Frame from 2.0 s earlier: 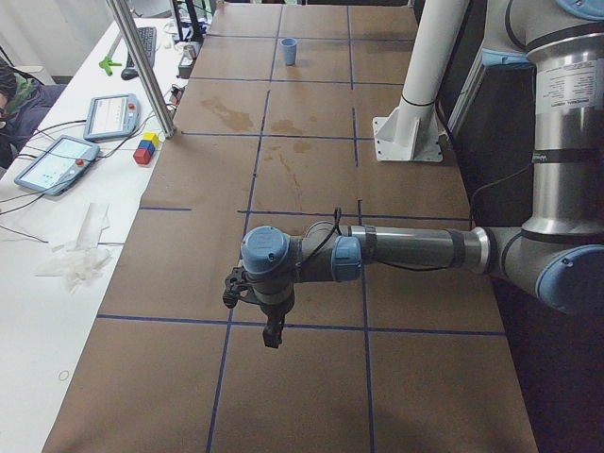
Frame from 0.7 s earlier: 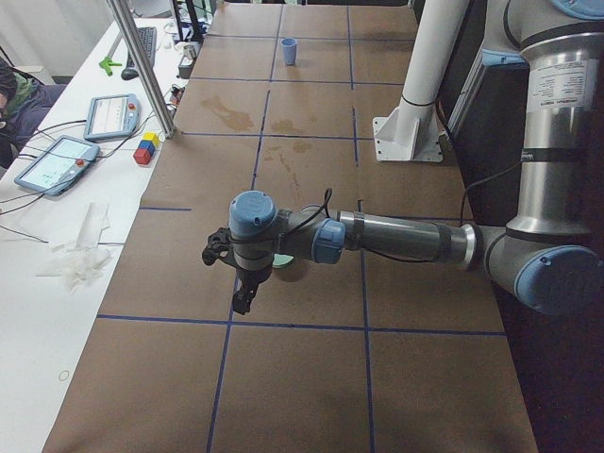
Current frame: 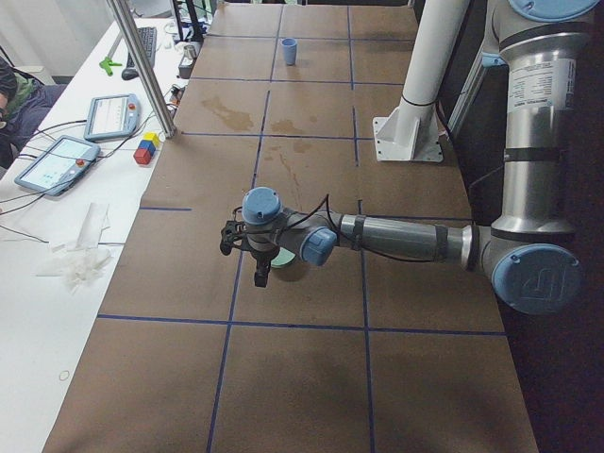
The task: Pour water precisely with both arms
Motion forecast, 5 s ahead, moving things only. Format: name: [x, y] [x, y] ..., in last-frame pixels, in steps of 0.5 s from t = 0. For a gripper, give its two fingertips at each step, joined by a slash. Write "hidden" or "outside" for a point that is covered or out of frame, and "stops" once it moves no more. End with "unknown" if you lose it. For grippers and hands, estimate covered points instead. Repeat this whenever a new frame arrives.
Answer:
light green bowl: [278, 254] [278, 254] [278, 254] [278, 252] [277, 248] [275, 200] [274, 150] [279, 138] [283, 135] [287, 132] [287, 132]
robot's left gripper: [263, 283]/[269, 254] [273, 281]/[275, 255] [279, 277]/[281, 252] [281, 272]/[281, 262] [280, 260]/[280, 260] [269, 219]/[269, 218] [276, 163]/[276, 162] [285, 141]/[285, 141] [289, 141]/[289, 140] [288, 142]/[288, 141] [288, 145]/[287, 135]

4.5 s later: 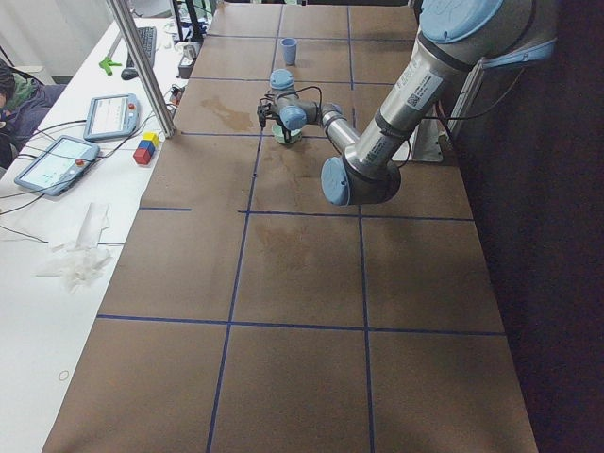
robot's left gripper: [288, 142]/[288, 141] [288, 145]/[286, 135] [285, 148]/[283, 130] [285, 155]/[285, 136] stops
robot's right gripper: [302, 3]/outside [300, 3]/outside [297, 2]/outside [293, 0]/outside [292, 6]/[290, 0] [300, 25]/[297, 18] [303, 38]/[301, 30] [301, 53]/[300, 44] [296, 60]/[294, 50] [293, 59]/[292, 48] [289, 56]/[287, 46]

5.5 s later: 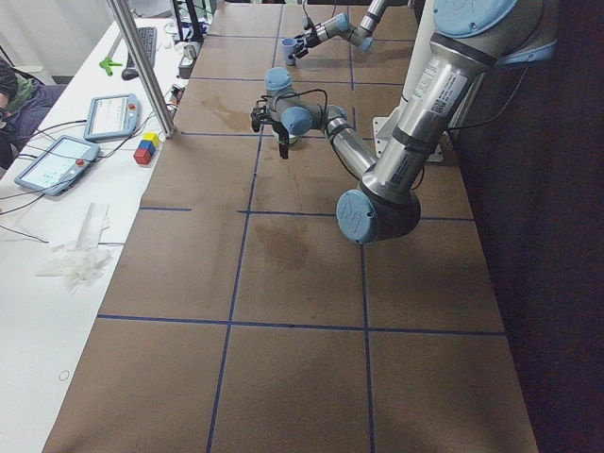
blue cup: [289, 51] [289, 51] [288, 50] [286, 48] [282, 41] [278, 46] [273, 56] hidden hidden hidden hidden
robot's right gripper: [287, 56]/[286, 45] [286, 57]/[284, 47] [285, 57]/[284, 48] [283, 55]/[282, 45] [279, 49]/[276, 38] [273, 50]/[269, 37] [268, 65]/[264, 51] [272, 84]/[268, 68] [277, 97]/[274, 79] stops

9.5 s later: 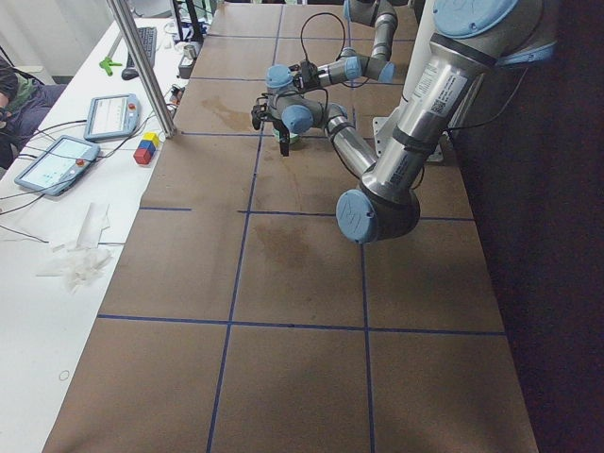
robot's right gripper: [278, 98]/[274, 81] [278, 97]/[278, 86] [277, 85]/[278, 74] [280, 67]/[280, 58] [283, 57]/[281, 47] [283, 56]/[282, 47] [284, 57]/[283, 48] [285, 58]/[284, 47] [286, 57]/[284, 46] [293, 56]/[291, 47] [303, 53]/[299, 47]

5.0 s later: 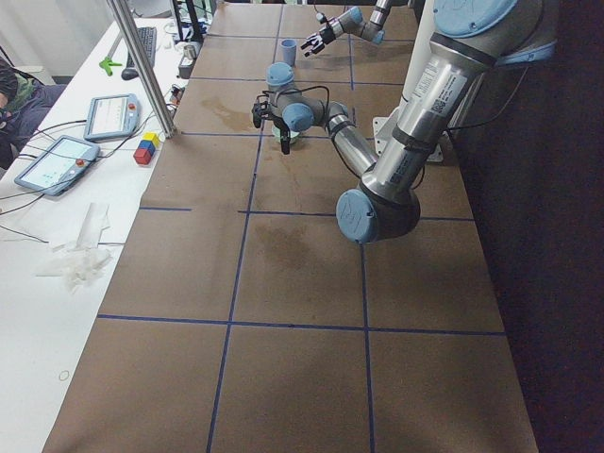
robot's left gripper: [287, 154]/[287, 134] [287, 153]/[287, 134] [288, 151]/[287, 132] [289, 148]/[288, 129] [289, 143]/[288, 124] [290, 141]/[289, 121] [289, 141]/[287, 123] [290, 146]/[287, 128] [293, 149]/[290, 133] [292, 144]/[292, 141] [290, 140]/[290, 139]
robot's right gripper: [303, 53]/[300, 46] [311, 43]/[306, 38] [307, 36]/[303, 30] [295, 25]/[292, 19] [287, 15]/[285, 8] [289, 0]/outside outside outside stops

